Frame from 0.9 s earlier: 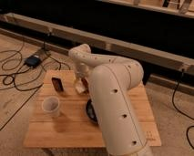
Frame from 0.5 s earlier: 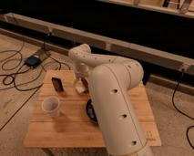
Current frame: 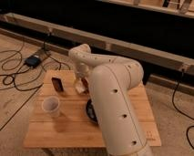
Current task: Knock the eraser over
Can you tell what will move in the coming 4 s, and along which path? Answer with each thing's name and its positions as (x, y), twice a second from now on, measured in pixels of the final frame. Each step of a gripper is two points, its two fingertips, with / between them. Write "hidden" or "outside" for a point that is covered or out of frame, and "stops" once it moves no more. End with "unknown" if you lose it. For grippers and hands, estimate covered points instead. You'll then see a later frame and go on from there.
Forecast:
robot's right gripper: (74, 88)/(91, 83) (74, 88)/(91, 83) (74, 88)/(91, 83) (75, 85)/(92, 80) (73, 80)/(88, 74) (68, 77)/(83, 70) (64, 75)/(79, 69) (59, 78)/(75, 72) (55, 81)/(71, 75)

